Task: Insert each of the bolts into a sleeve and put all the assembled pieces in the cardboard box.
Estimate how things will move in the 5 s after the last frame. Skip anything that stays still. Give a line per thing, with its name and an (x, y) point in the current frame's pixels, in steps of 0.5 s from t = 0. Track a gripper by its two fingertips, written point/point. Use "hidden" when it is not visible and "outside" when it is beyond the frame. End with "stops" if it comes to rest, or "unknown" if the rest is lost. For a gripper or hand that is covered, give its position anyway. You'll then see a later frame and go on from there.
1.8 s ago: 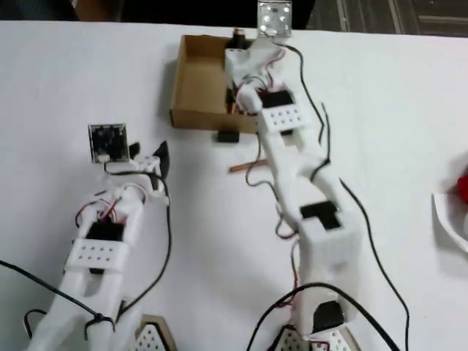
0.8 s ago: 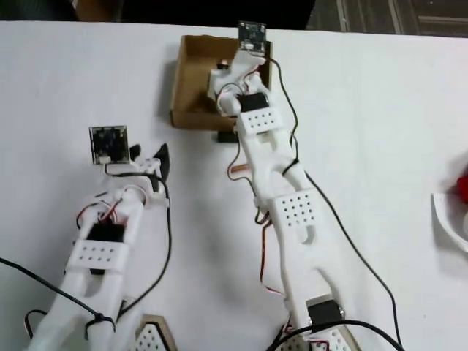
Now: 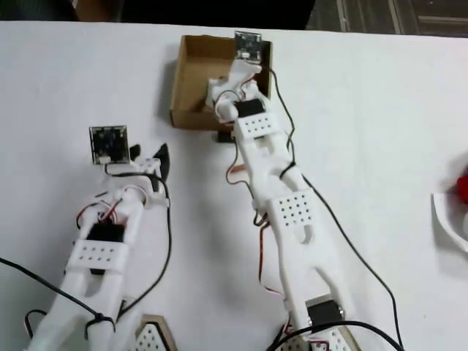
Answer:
right gripper: (216, 88)/(233, 87) (218, 82)/(236, 80) (221, 104)/(240, 102) (219, 131)/(233, 117) (224, 142)/(236, 125) (226, 147)/(235, 128) (226, 148)/(234, 129) (224, 148)/(231, 129) (224, 146)/(230, 131) (225, 145)/(229, 132) (226, 124)/(233, 115)

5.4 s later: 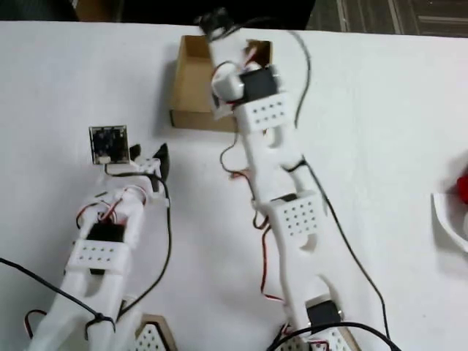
black sleeve: hidden hidden (270, 82) (298, 94) (345, 114) (391, 134) (414, 139) (409, 150) (386, 150) (368, 147) (351, 143)
copper bolt: (255, 168) (255, 168) (255, 168) (255, 168) (255, 168) (255, 168) (255, 168) hidden (238, 150) (245, 139) (253, 125)
left gripper: (138, 146)/(165, 143) (138, 146)/(165, 143) (138, 146)/(165, 143) (164, 148)/(188, 152) (206, 152)/(227, 167) (249, 156)/(265, 181) (259, 157)/(274, 183) (258, 159)/(265, 172) (249, 146)/(254, 154) (250, 129)/(256, 135) (254, 111)/(263, 116)
right gripper: (227, 97)/(238, 91) (238, 81)/(251, 80) (256, 82)/(270, 82) (291, 94)/(305, 96) (336, 113)/(352, 118) (382, 132)/(399, 140) (405, 137)/(422, 145) (400, 147)/(417, 155) (377, 149)/(394, 155) (359, 146)/(375, 151) (341, 142)/(358, 146)

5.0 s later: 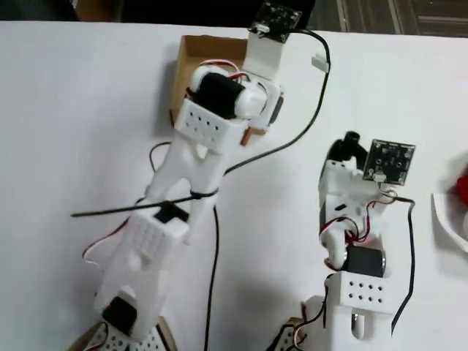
black sleeve: (351, 143) (323, 141) (296, 139) (282, 133) (276, 132) (276, 132) hidden hidden (283, 133) (289, 125) (292, 108)
copper bolt: (253, 125) (251, 116) (248, 106) (256, 97) (269, 96) (276, 98) (281, 99) (281, 112) (282, 128) (289, 123) (292, 108)
left gripper: (254, 111)/(263, 116) (249, 105)/(259, 109) (244, 100)/(255, 103) (251, 91)/(262, 94) (265, 90)/(276, 93) (272, 90)/(283, 95) (277, 91)/(288, 97) (276, 103)/(286, 110) (272, 120)/(282, 127) (251, 116)/(265, 123) (201, 103)/(222, 112)
right gripper: (341, 142)/(358, 146) (314, 139)/(331, 141) (287, 137)/(304, 137) (273, 131)/(289, 129) (268, 130)/(283, 127) (269, 131)/(284, 129) (270, 133)/(285, 130) (272, 132)/(288, 129) (278, 130)/(293, 128) (282, 123)/(299, 122) (284, 105)/(301, 106)

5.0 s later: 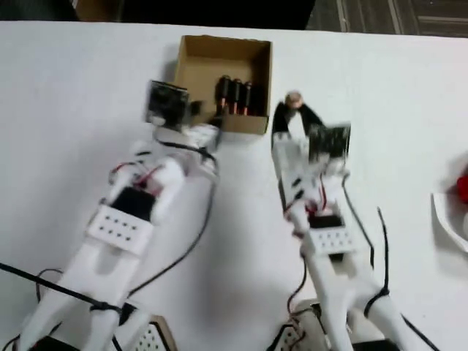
black sleeve: (292, 108) (257, 51) (229, 58) (220, 64) (218, 72) (214, 78) (214, 80) (209, 82) (201, 87) (201, 90) (203, 91)
copper bolt: (292, 108) (257, 52) (229, 61) (221, 67) (218, 75) (215, 80) (214, 83) (210, 85) (201, 90) (203, 93) (205, 95)
left gripper: (201, 103)/(222, 112) (156, 152)/(177, 153) (151, 152)/(172, 152) stops
right gripper: (284, 105)/(301, 106) (249, 51)/(264, 50) (223, 57)/(236, 56) (215, 64)/(227, 62) (212, 72)/(224, 71) (209, 78)/(221, 76) (208, 81)/(220, 79) (203, 83)/(216, 80) (195, 88)/(207, 85) (193, 88)/(209, 85) (208, 80)/(227, 77)

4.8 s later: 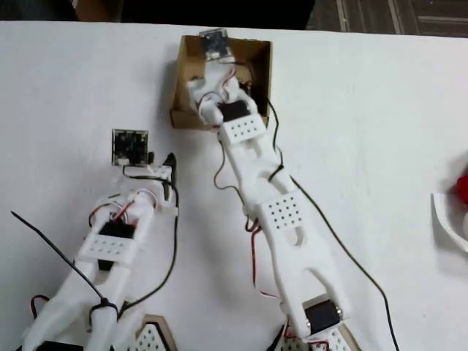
left gripper: (151, 153)/(172, 153) (151, 153)/(172, 153) (143, 145)/(164, 145) (137, 178)/(159, 179) (142, 183)/(163, 184) (144, 195)/(164, 196) (145, 236)/(162, 238) (146, 238)/(162, 244) stops
right gripper: (194, 87)/(212, 83) (230, 70)/(249, 68) (297, 51)/(319, 51) (333, 28)/(369, 32) (339, 135)/(370, 139) (333, 195)/(359, 200) (314, 240)/(334, 245) stops

